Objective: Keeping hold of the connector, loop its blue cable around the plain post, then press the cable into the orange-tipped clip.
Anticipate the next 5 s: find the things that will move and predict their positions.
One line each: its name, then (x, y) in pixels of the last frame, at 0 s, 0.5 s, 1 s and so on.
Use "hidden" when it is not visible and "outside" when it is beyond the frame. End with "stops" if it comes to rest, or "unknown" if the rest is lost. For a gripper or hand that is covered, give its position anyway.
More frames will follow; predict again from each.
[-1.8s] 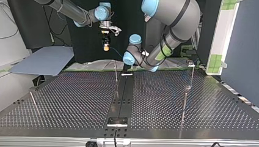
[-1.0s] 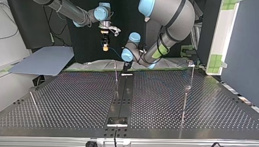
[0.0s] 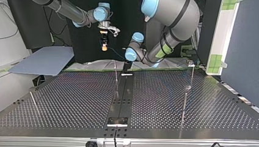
blue cable with connector: (167, 84) (166, 81) (166, 79) (166, 77) (166, 76) (166, 76) (165, 76) (163, 77) (162, 79) (161, 80) (160, 81)
robot's left gripper: (127, 63) (126, 59) (126, 60) (126, 61) (123, 61) (122, 61) (120, 61) (120, 65) (121, 65) (121, 70) (123, 75)
robot's right gripper: (105, 48) (103, 49) (102, 50) (103, 50) (102, 51) (102, 52) (100, 54) (98, 55) (97, 57) (95, 59) (93, 64)

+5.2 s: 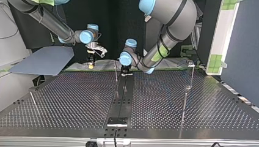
robot's left gripper: (124, 76) (126, 76) (129, 76) (128, 76) (128, 72) (127, 72) (124, 65) (124, 55) (122, 57) (120, 56) (119, 58)
robot's right gripper: (92, 66) (88, 68) (85, 69) (84, 69) (84, 68) stops

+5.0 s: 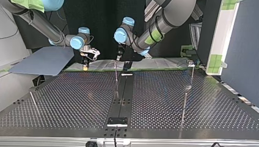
robot's left gripper: (119, 58) (119, 58) (119, 58) (122, 55) (125, 55) (127, 47) (131, 38) (135, 32) stops
robot's right gripper: (86, 67) (86, 67) (86, 67) (87, 67) (86, 67) (85, 66) (80, 70) (79, 73) stops

